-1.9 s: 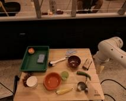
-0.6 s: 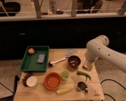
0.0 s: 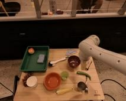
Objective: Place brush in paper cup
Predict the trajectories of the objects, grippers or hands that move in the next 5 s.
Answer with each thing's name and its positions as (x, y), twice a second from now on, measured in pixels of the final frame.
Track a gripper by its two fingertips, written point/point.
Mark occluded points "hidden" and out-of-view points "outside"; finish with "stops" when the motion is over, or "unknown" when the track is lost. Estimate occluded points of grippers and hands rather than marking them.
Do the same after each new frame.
robot's right gripper: (82, 70)/(79, 56) (78, 69)/(75, 56) (74, 68)/(71, 55) (71, 66)/(67, 54) (67, 65)/(64, 54) (66, 65)/(62, 54) (64, 66)/(61, 56) (63, 68)/(60, 58) (62, 69)/(59, 59) (62, 69)/(60, 61) (61, 66)/(60, 64)

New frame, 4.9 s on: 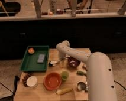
white dish brush: (58, 61) (59, 60) (60, 59) (58, 60) (57, 60) (53, 63) (49, 64) (45, 65) (41, 67) (38, 70) (34, 72)
white paper cup: (32, 82) (32, 82) (32, 82) (32, 82) (32, 82) (32, 82) (32, 82) (32, 82) (31, 83) (28, 86) (25, 89)
robot's right gripper: (61, 67)/(60, 63) (61, 65)/(61, 64) (62, 63)/(61, 62) (61, 63)/(61, 62) (58, 63)/(58, 62) (55, 65)/(55, 63) (51, 65)/(51, 64) (47, 67)/(46, 65) (43, 69)/(42, 68) (39, 71)/(38, 70) (36, 74)/(35, 73)

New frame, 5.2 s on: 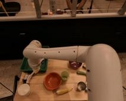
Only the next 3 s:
white dish brush: (33, 73) (33, 71) (30, 71) (25, 73) (24, 76) (22, 79) (21, 83)
robot's right gripper: (35, 74)/(34, 73) (35, 72)/(34, 71) (32, 72)/(31, 71) (28, 75)/(26, 74) (25, 79)/(24, 78) (24, 82)/(23, 81) (24, 84)/(22, 83)

